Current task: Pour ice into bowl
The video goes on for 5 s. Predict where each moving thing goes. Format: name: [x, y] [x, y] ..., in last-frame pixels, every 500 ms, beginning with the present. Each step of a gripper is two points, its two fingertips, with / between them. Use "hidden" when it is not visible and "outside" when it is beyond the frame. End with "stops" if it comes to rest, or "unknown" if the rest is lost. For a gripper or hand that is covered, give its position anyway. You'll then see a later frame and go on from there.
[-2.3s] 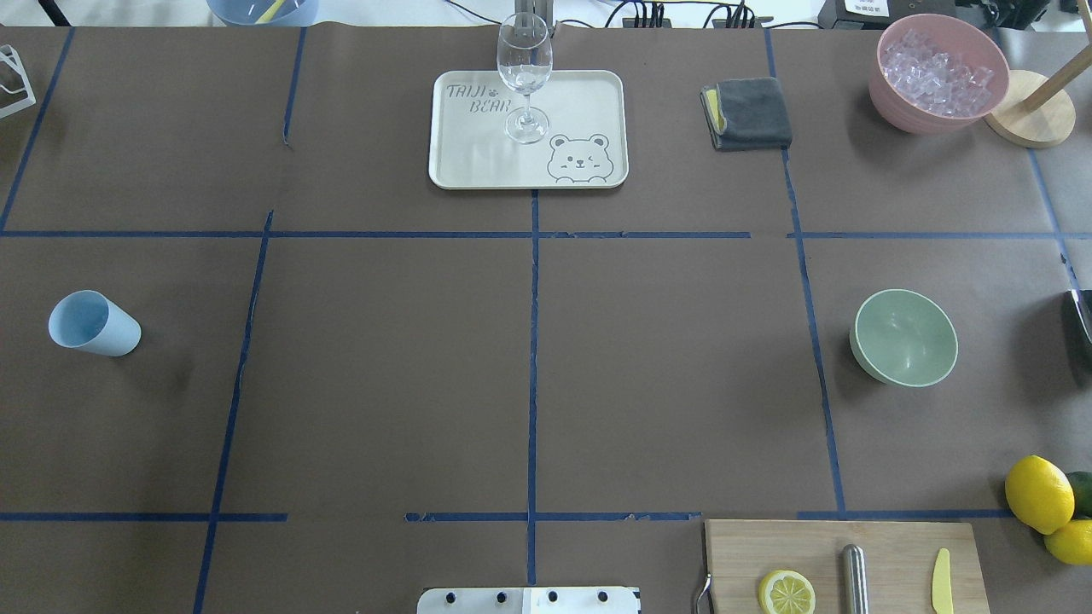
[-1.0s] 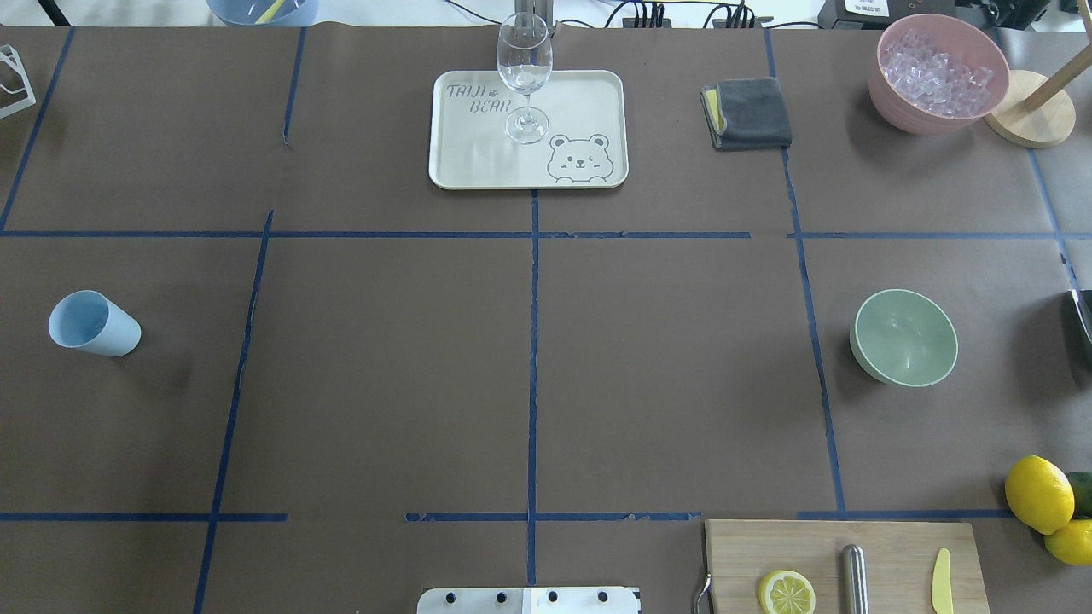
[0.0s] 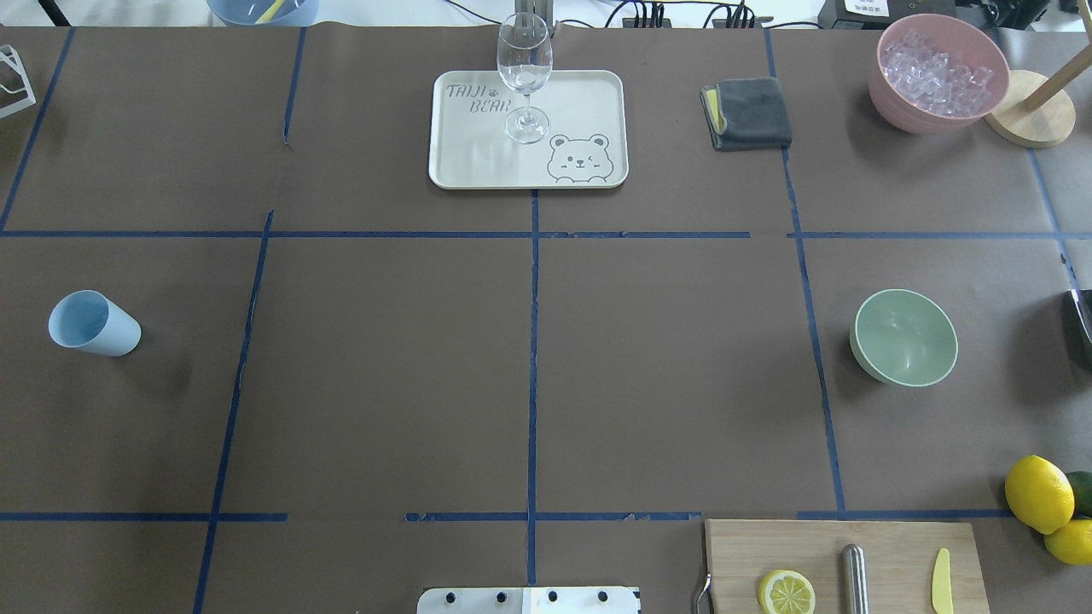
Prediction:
green bowl: [904, 338] [904, 338] [904, 338] [904, 338] [904, 338] [904, 338] [904, 338] [893, 338] [827, 292] [700, 281] [560, 293]
robot's right gripper: outside outside outside [1072, 258]/outside [952, 313]/[1009, 299] [914, 336]/[963, 325] [920, 340]/[960, 331] [930, 330]/[933, 329] [873, 287]/[876, 286] [746, 278]/[749, 278] [608, 301]/[611, 302]

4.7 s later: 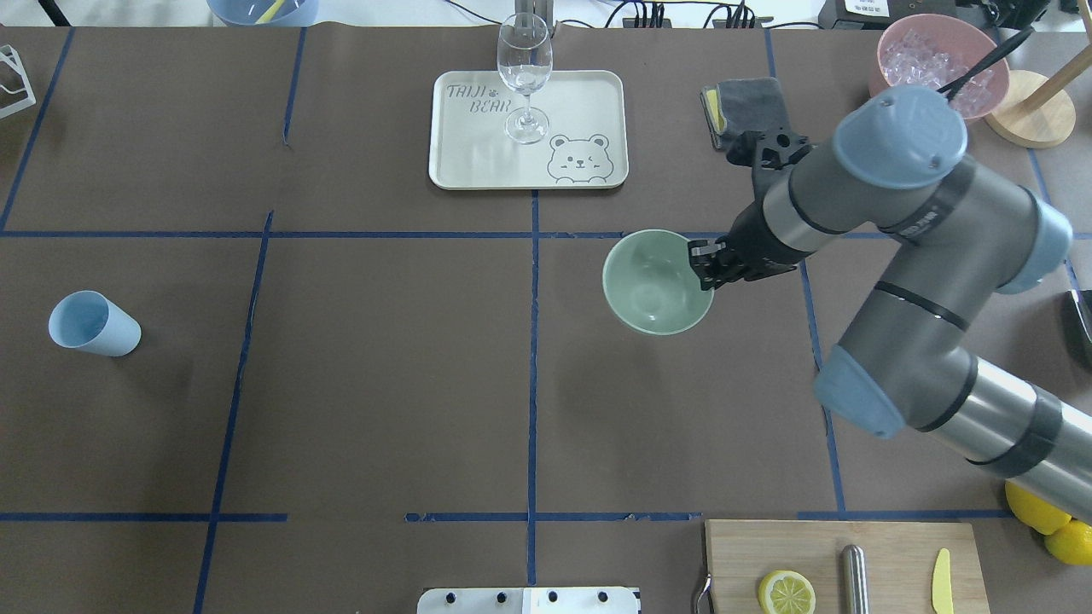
green bowl: [657, 281] [532, 298] [475, 315] stops
robot's left gripper: outside outside outside outside outside outside outside outside outside outside/[25, 227] [5, 246]/[70, 257]
robot's right gripper: [705, 284]/[708, 284] [570, 306]/[573, 306] [521, 327]/[524, 328] [519, 329]/[532, 331] [529, 260]/[592, 270] [694, 180]/[762, 178] [881, 158]/[943, 140] [1037, 189]/[1090, 162] outside outside outside

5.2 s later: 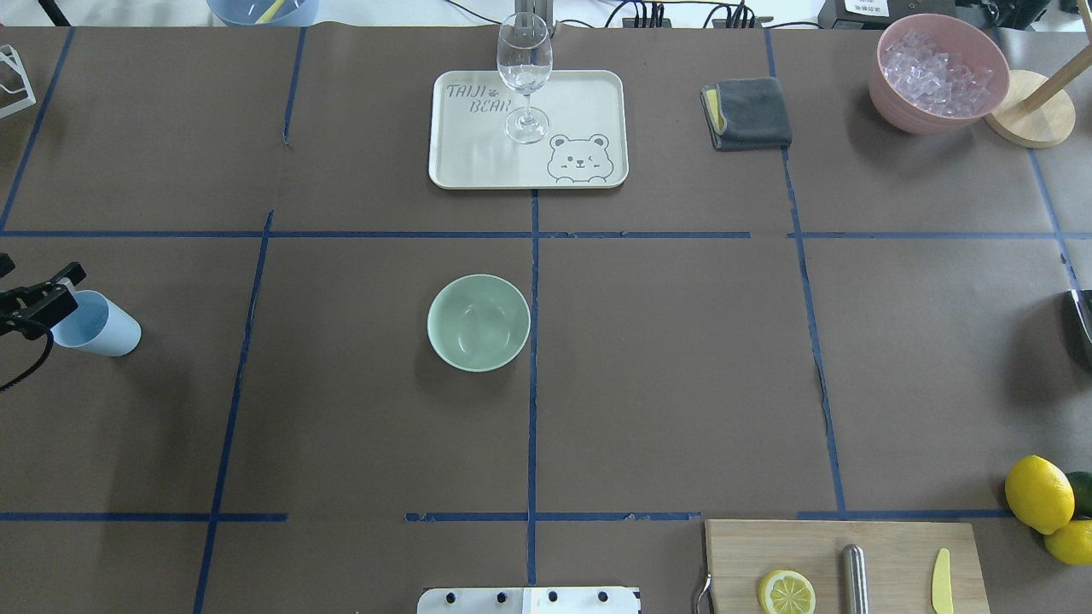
robot's left gripper: [10, 260]/[77, 269] [11, 287]/[80, 292] [25, 306]/[94, 311] [47, 318]/[113, 324] [70, 327]/[135, 332] [70, 330]/[135, 335] [70, 331]/[135, 337] [77, 331]/[141, 337] [72, 323]/[136, 327] [67, 317]/[130, 320] [91, 311]/[138, 314]

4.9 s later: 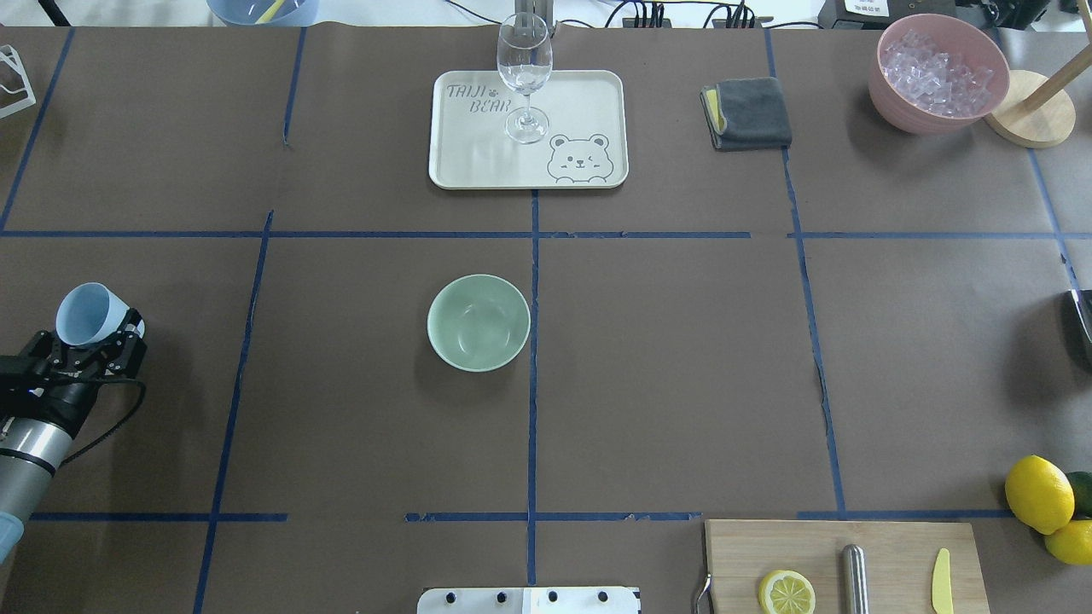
light blue cup: [97, 317] [114, 310] [139, 281] [200, 251] [316, 221] [397, 210] [412, 236] [420, 252] stops
clear ice cubes: hidden hidden hidden [208, 260] [318, 226] [389, 203] hidden hidden [478, 326] stops
robot's left gripper: [89, 312]/[136, 314] [104, 304]/[151, 311] [128, 266]/[176, 285] [186, 225]/[233, 256] [316, 182]/[356, 217] [387, 188]/[418, 227] [413, 215]/[425, 255] [423, 221]/[417, 256] [433, 229]/[416, 259] stops

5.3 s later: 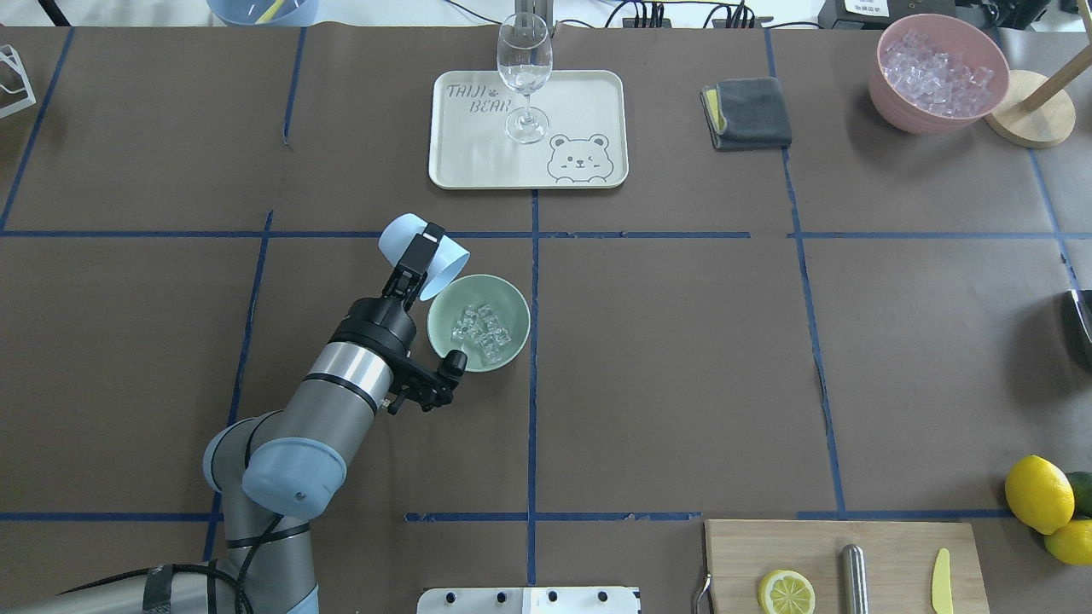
light blue cup: [425, 254] [394, 221] [331, 195] [227, 219] [128, 241] [59, 256] [11, 270] [28, 277] [46, 284] [76, 303] [81, 314]
robot's left gripper: [435, 228]/[421, 258] [402, 188]/[397, 223] [325, 157]/[337, 203] [212, 170]/[239, 216] [121, 233]/[160, 270] [26, 267]/[67, 289] outside/[39, 269] [10, 264]/[53, 270] [44, 281]/[88, 285] [69, 299]/[114, 304] [76, 311]/[120, 317]

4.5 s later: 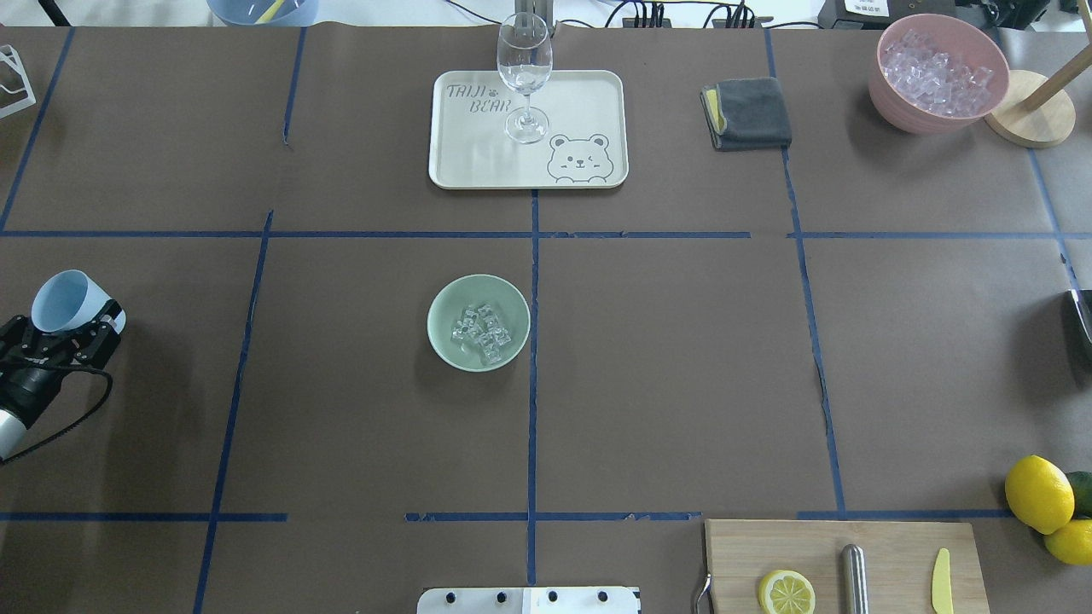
light blue cup: [77, 304] [81, 314] [85, 317] [82, 320] stops
robot's left gripper: [70, 300]/[115, 305] [76, 311]/[121, 317] [80, 314]/[122, 320] [65, 312]/[120, 319] [47, 305]/[111, 311] [44, 292]/[108, 297] [74, 281]/[136, 298] [36, 226]/[96, 260] outside outside outside
robot's right gripper: outside outside outside outside outside outside outside outside outside outside [1046, 188]/outside

